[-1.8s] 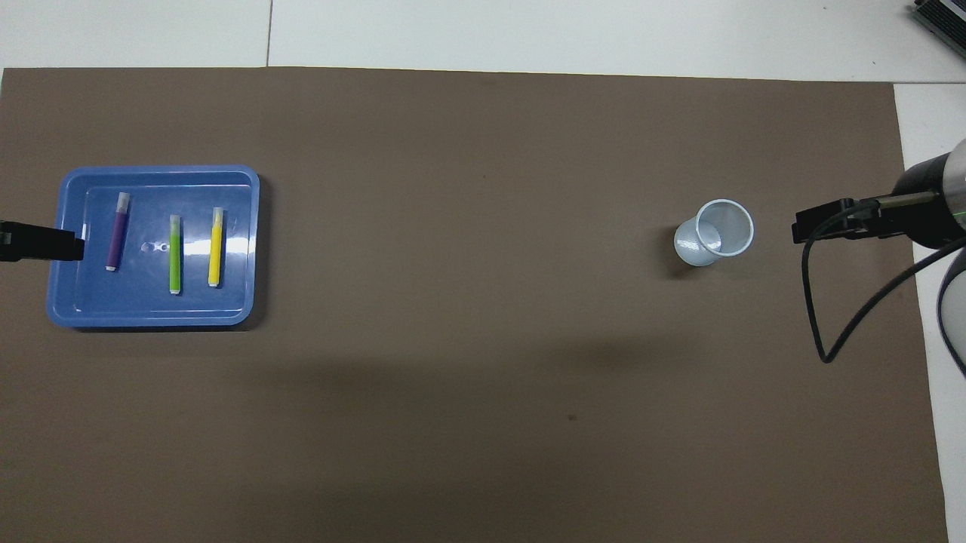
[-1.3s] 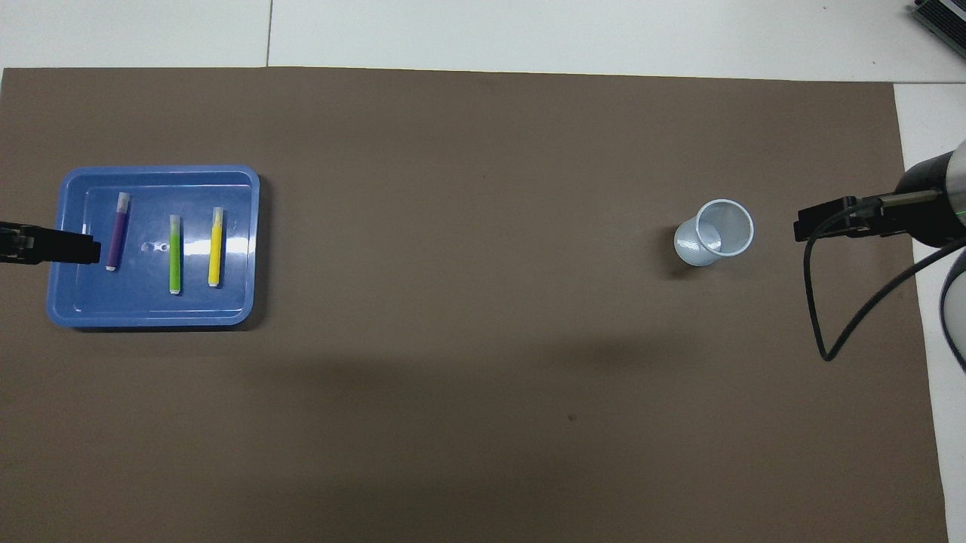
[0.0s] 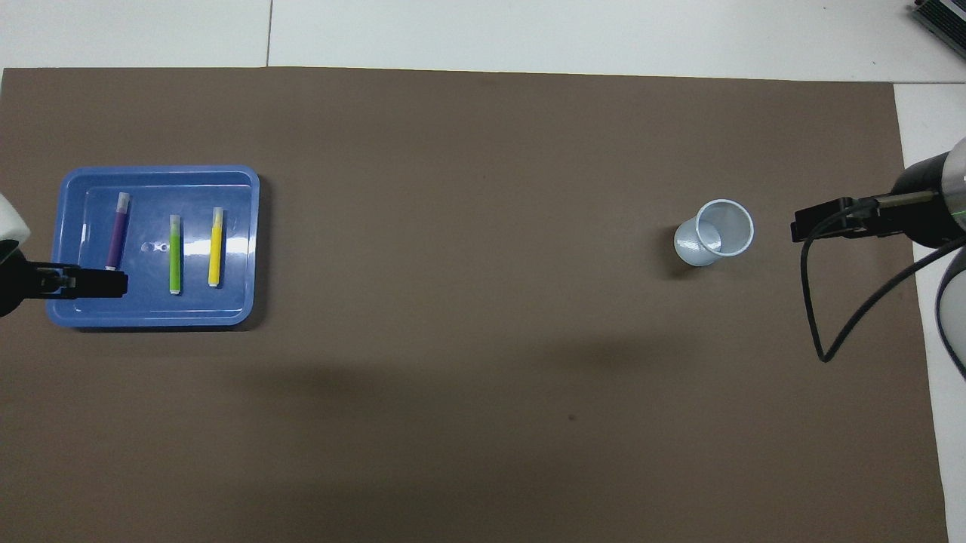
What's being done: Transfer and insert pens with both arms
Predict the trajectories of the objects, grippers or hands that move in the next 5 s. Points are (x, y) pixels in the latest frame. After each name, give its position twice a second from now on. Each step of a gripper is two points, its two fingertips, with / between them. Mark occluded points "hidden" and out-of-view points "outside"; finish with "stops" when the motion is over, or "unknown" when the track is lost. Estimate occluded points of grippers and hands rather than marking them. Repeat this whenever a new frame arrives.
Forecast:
robot's left gripper: (114, 288)/(36, 287) (104, 274)/(32, 279) (135, 257)/(69, 261) (123, 247)/(61, 253) (111, 218)/(53, 225) (125, 207)/(72, 213) (123, 196)/(71, 200) (122, 209)/(74, 215) (129, 220)/(89, 225) (124, 224)/(105, 227) (122, 224)/(113, 225)
robot's right gripper: (876, 228)/(797, 233) (864, 228)/(785, 235) (862, 229)/(783, 236) (862, 229)/(783, 236) (861, 229)/(782, 236) (860, 229)/(781, 236) (858, 229)/(779, 237) (853, 227)/(773, 234) stops

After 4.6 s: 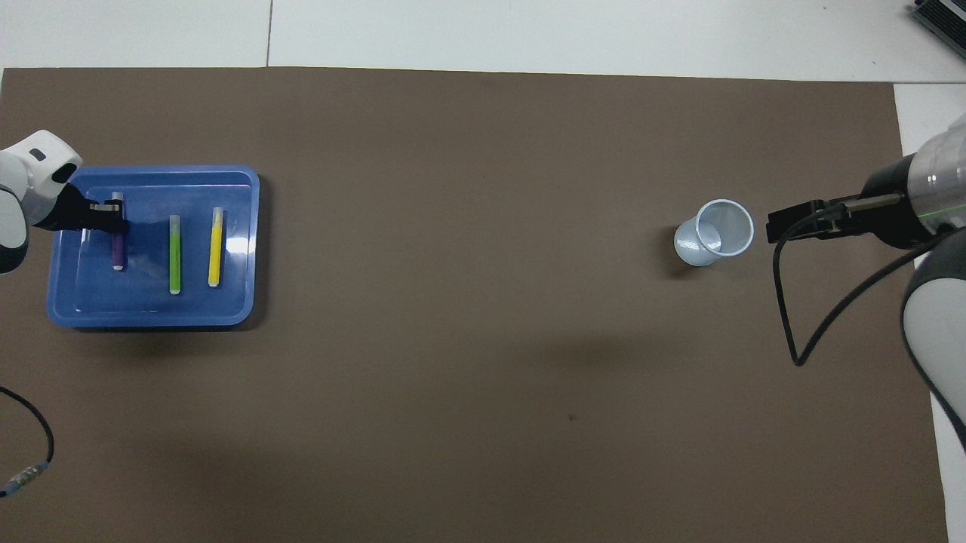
purple pen: (118, 232) (118, 234) (105, 237) (139, 238) (246, 240) (319, 222) (404, 208) (433, 201) stops
robot's left gripper: (121, 225)/(110, 226) (122, 228)/(112, 230) (102, 228)/(92, 229) (156, 229)/(146, 234) (258, 227)/(249, 236) (318, 215)/(313, 227) (395, 200)/(393, 213) (426, 194)/(425, 207) stops
robot's right gripper: (852, 227)/(772, 234) (851, 226)/(772, 233) (824, 225)/(748, 222) (799, 228)/(728, 209) (707, 225)/(653, 180) (596, 243)/(559, 182) (515, 253)/(484, 189) (479, 238)/(454, 174) (464, 228)/(444, 172) (457, 215)/(445, 184) (453, 206)/(448, 192)

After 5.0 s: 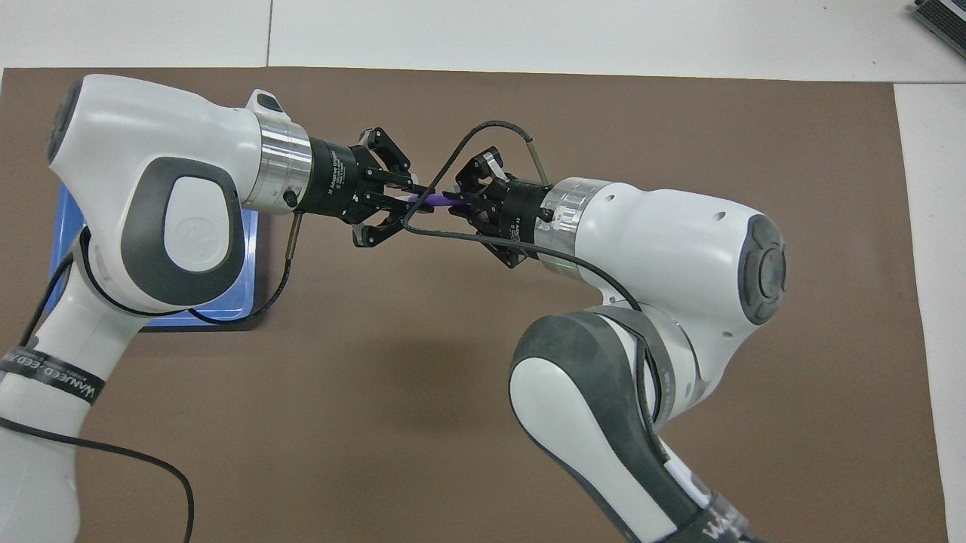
purple pen: (435, 199) (432, 199) (429, 198) (494, 208) (561, 218) (636, 219) (711, 213) (732, 215) (726, 223) (720, 229) (721, 233)
robot's left gripper: (428, 192)/(427, 205) (426, 186)/(425, 205) (417, 159)/(412, 230) (384, 197)/(355, 259) (340, 227)/(289, 267) (263, 234)/(204, 254) (222, 231)/(160, 243) (211, 206)/(153, 217) (174, 197)/(121, 207) (179, 209)/(130, 218) (183, 228)/(142, 236)
robot's right gripper: (453, 206)/(448, 192) (453, 205)/(448, 192) (459, 203)/(452, 191) (522, 202)/(512, 197) (591, 209)/(579, 210) (664, 203)/(652, 207) (744, 192)/(732, 198) (752, 193)/(741, 199) (749, 209)/(739, 214) (760, 203)/(722, 221) (793, 196)/(732, 220)

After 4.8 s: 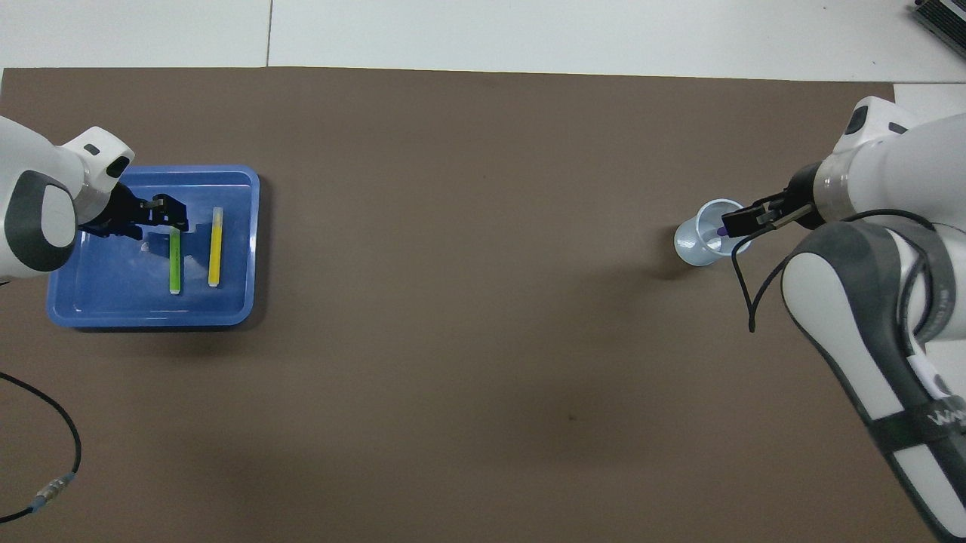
green pen: (175, 253) (174, 253) (172, 253) (162, 251) (133, 247) (143, 275) (222, 297) (283, 267) (369, 244) (400, 235) (414, 237)
robot's left gripper: (182, 224)/(138, 232) (183, 234)/(152, 240) (174, 237)/(165, 239) (166, 230)/(157, 231) (121, 222)/(111, 224) (120, 260)/(108, 263) (211, 271)/(201, 280) (276, 248)/(271, 260) (348, 235)/(346, 249) (382, 228)/(382, 242) (392, 230)/(392, 244)
robot's right gripper: (784, 196)/(727, 221) (776, 202)/(708, 222) (751, 207)/(683, 205) (706, 207)/(639, 182) (647, 201)/(596, 145) (596, 209)/(561, 134) (559, 241)/(523, 168) (527, 259)/(495, 186) (476, 285)/(440, 215) (461, 274)/(427, 206) (454, 272)/(422, 207)

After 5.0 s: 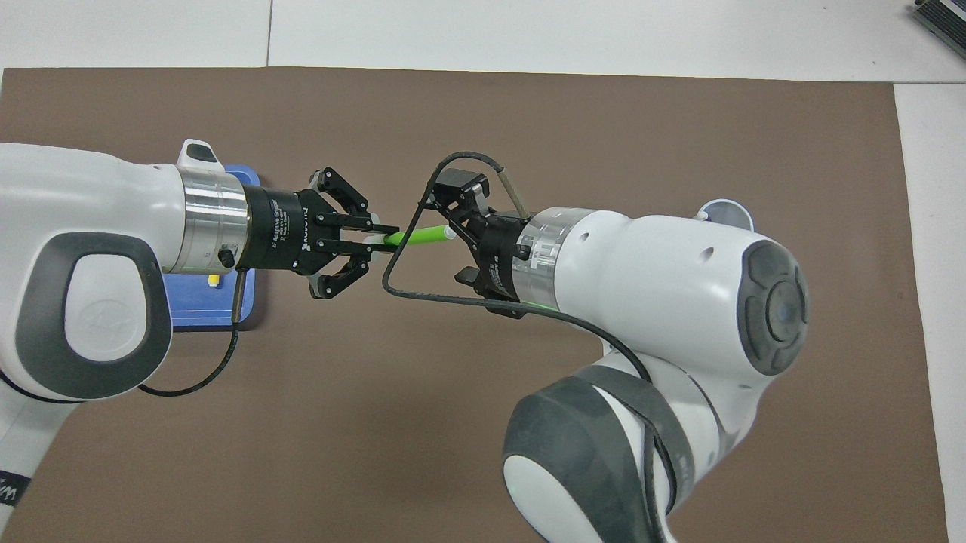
green pen: (414, 237) (414, 237) (410, 238) (410, 238) (447, 236) (541, 233) (631, 235) (726, 223) (743, 217) (732, 224) (720, 232)
robot's left gripper: (392, 230)/(392, 244) (392, 229)/(392, 243) (393, 231)/(394, 244) (389, 214)/(389, 259) (377, 205)/(371, 281) (358, 257)/(318, 314) (297, 272)/(234, 298) (234, 235)/(171, 249) (216, 201)/(161, 211) (231, 203)/(180, 210) (224, 217)/(180, 223)
robot's right gripper: (454, 272)/(422, 207) (441, 259)/(422, 217) (435, 241)/(429, 228) (438, 240)/(432, 226) (458, 233)/(450, 223) (557, 221)/(545, 217) (653, 217)/(640, 217) (770, 199)/(758, 204) (762, 198)/(750, 202) (756, 206)/(745, 210) (745, 213)/(732, 216)

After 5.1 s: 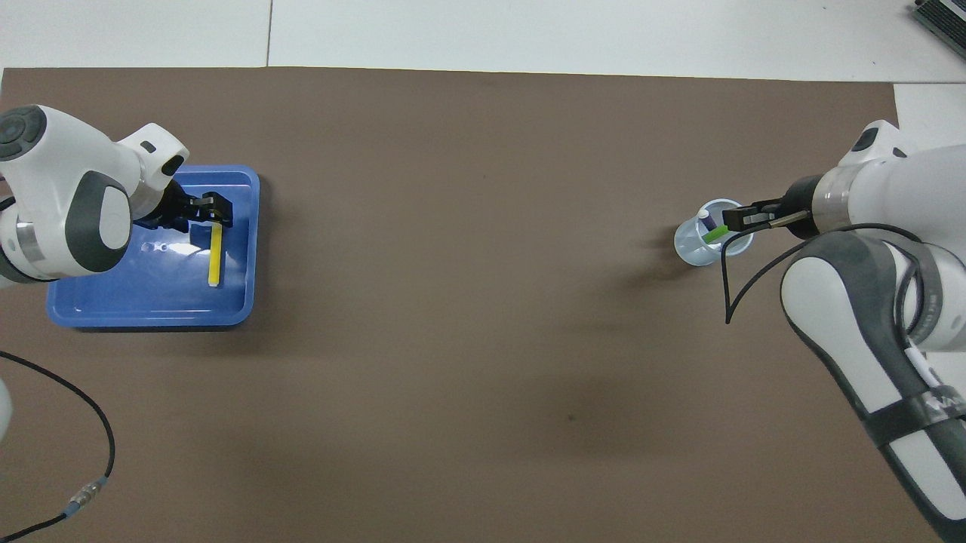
yellow pen: (216, 247) (214, 247) (192, 243) (156, 242) (111, 273) (110, 317) (196, 305) (281, 293) (348, 281) (360, 287) (383, 285)
robot's left gripper: (226, 220)/(185, 225) (218, 225)/(204, 227) (212, 225)/(203, 227) (162, 214)/(153, 216) (92, 253)/(80, 257) (106, 278)/(92, 283) (184, 292)/(172, 300) (267, 278)/(262, 291) (329, 269)/(327, 283) (349, 277)/(347, 290) (364, 274)/(362, 288)
robot's right gripper: (752, 212)/(727, 217) (783, 204)/(725, 217) (825, 208)/(755, 225) (762, 218)/(690, 218) (695, 214)/(633, 183) (595, 233)/(553, 170) (540, 263)/(502, 195) (487, 289)/(458, 215) (444, 300)/(412, 230) (430, 298)/(402, 226) (405, 309)/(379, 244)

